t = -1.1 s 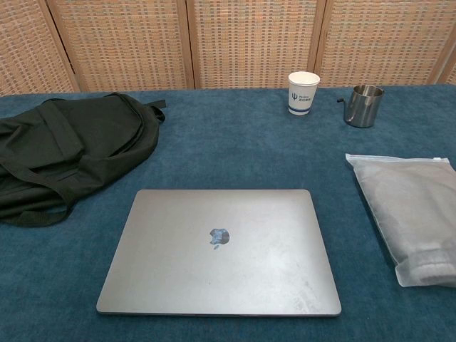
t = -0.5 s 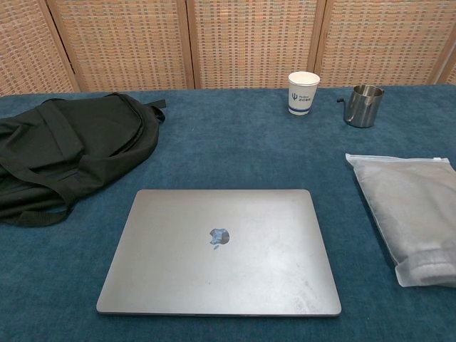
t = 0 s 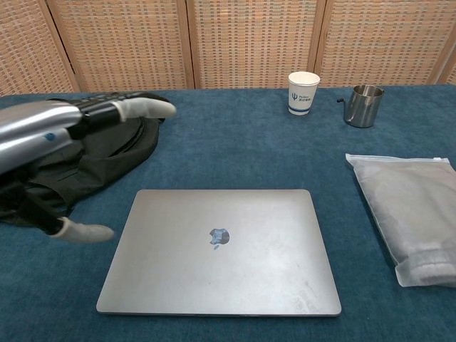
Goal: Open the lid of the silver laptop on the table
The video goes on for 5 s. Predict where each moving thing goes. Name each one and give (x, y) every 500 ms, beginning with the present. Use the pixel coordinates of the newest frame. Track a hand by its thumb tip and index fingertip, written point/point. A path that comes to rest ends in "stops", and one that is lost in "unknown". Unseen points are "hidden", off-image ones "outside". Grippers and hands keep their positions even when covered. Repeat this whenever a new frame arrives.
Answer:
silver laptop: (221, 249) (221, 249) (221, 249) (221, 249) (222, 247) (228, 236) (231, 230) (229, 209) (225, 199) (221, 194) (220, 192)
left robot hand: (113, 234)/(175, 110) (190, 296)/(258, 192) (204, 316)/(270, 222) (212, 321)/(277, 230) (217, 317)/(277, 233) (225, 292)/(278, 230) (229, 272)/(278, 208) (225, 211)/(263, 145) (218, 177)/(251, 117) (208, 152)/(239, 98) (197, 144)/(226, 92)
right robot hand: outside outside outside outside outside outside outside outside outside (429, 208)/(368, 211) (366, 209)/(311, 221)

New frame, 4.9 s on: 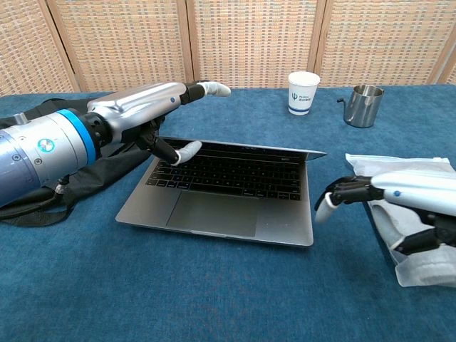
silver laptop: (220, 192) (218, 191) (215, 190) (211, 190) (211, 187) (214, 178) (217, 167) (221, 154) (224, 148) stops
left robot hand: (200, 144)/(230, 92) (184, 143)/(212, 92) (175, 141)/(201, 93) (166, 139)/(192, 90) (162, 133)/(189, 84) (165, 118)/(190, 71) (170, 99)/(193, 54) (175, 76)/(193, 35) (177, 60)/(195, 20) (179, 51)/(193, 13) (182, 47)/(198, 9)
right robot hand: (375, 208)/(318, 220) (333, 211)/(281, 224) (315, 203)/(270, 215) (313, 225)/(271, 232) (313, 235)/(271, 240) (313, 235)/(272, 241) (311, 234)/(271, 242) (310, 234)/(270, 243) (311, 238)/(271, 247) (311, 238)/(271, 248) (309, 234)/(271, 246)

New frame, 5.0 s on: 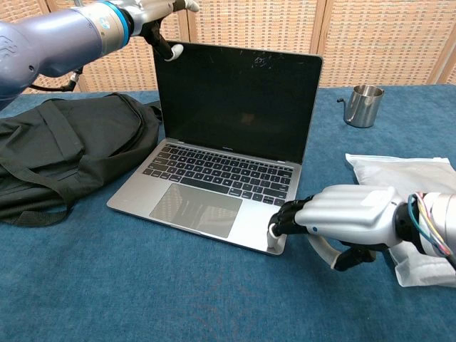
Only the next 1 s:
left robot hand: (182, 47)/(198, 9) (146, 6)/(162, 0) outside
right robot hand: (309, 234)/(271, 246) (336, 164)/(288, 174) (455, 89)/(427, 85)

